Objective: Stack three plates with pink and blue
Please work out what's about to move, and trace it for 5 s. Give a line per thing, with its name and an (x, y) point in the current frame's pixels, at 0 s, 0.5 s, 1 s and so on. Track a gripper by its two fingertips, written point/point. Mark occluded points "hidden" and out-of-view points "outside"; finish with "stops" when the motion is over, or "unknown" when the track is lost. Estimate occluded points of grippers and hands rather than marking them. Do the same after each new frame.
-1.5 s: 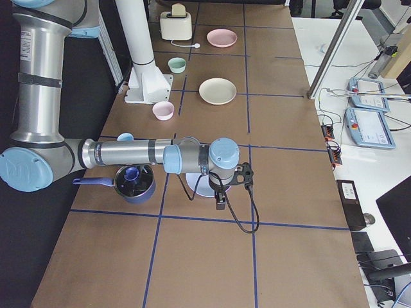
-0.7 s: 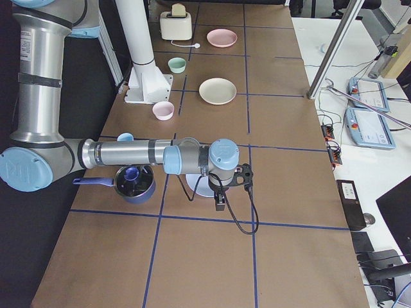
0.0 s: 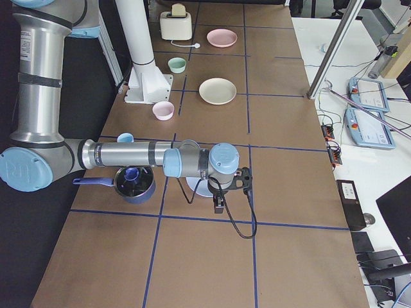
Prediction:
pink plate: (222, 38) (222, 38) (222, 38) (222, 38) (224, 40) (227, 44) (224, 56) (215, 77) (214, 83) (216, 87) (217, 90)
left gripper: (218, 213)/(218, 210) (219, 212)/(219, 208) (219, 210)/(219, 207) (220, 209)/(220, 206) (220, 209)/(220, 206) (220, 209)/(220, 206) (220, 209)/(220, 206) (220, 209)/(220, 206) (220, 206)/(220, 203) (220, 202)/(220, 199) (220, 198)/(220, 195)
right gripper: outside outside outside (225, 29)/(225, 27) (226, 32)/(226, 30) (228, 37)/(228, 35) (226, 48)/(226, 46) (216, 67)/(216, 65) (218, 70)/(218, 68) (222, 68)/(222, 65) (225, 66)/(225, 63)

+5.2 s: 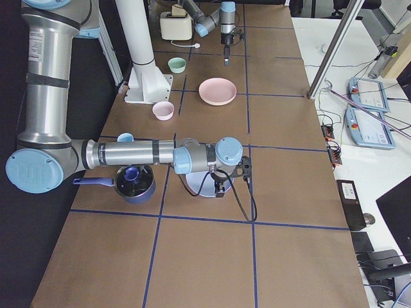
blue plate: (209, 176) (209, 176) (210, 175) (219, 142) (228, 110) (228, 90) (221, 87) (218, 90) stops
left gripper: (220, 197)/(220, 194) (215, 202)/(215, 198) (211, 205)/(211, 201) (215, 168)/(215, 165) (219, 131)/(219, 128) (216, 107)/(217, 104) (209, 101)/(211, 98) (208, 109)/(211, 105) (214, 129)/(216, 126) (224, 167)/(224, 163) (231, 201)/(231, 198)
right gripper: (227, 65)/(227, 62) (226, 62)/(226, 59) (225, 58)/(225, 56) (224, 55)/(224, 53) (224, 53)/(224, 50) (224, 50)/(224, 48) (225, 49)/(225, 46) (227, 45)/(227, 42) (234, 32)/(234, 29) outside outside

